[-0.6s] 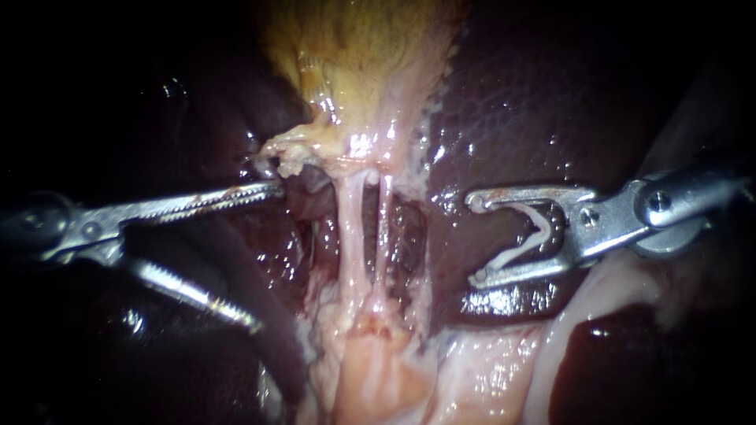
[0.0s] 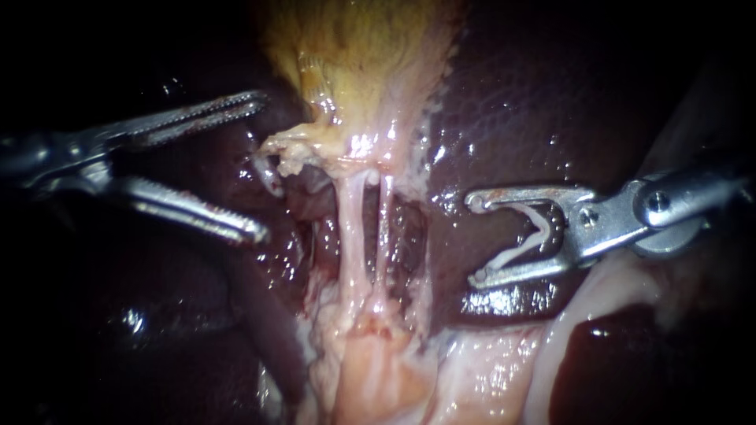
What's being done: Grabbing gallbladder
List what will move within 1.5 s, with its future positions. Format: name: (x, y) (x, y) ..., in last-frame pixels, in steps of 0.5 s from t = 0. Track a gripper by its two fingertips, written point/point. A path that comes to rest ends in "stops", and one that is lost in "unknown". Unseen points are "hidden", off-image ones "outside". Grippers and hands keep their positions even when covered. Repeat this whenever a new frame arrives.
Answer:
left gripper: (265, 98)/(266, 236) (299, 107)/(295, 200) (306, 129)/(303, 172) (298, 142)/(298, 153)

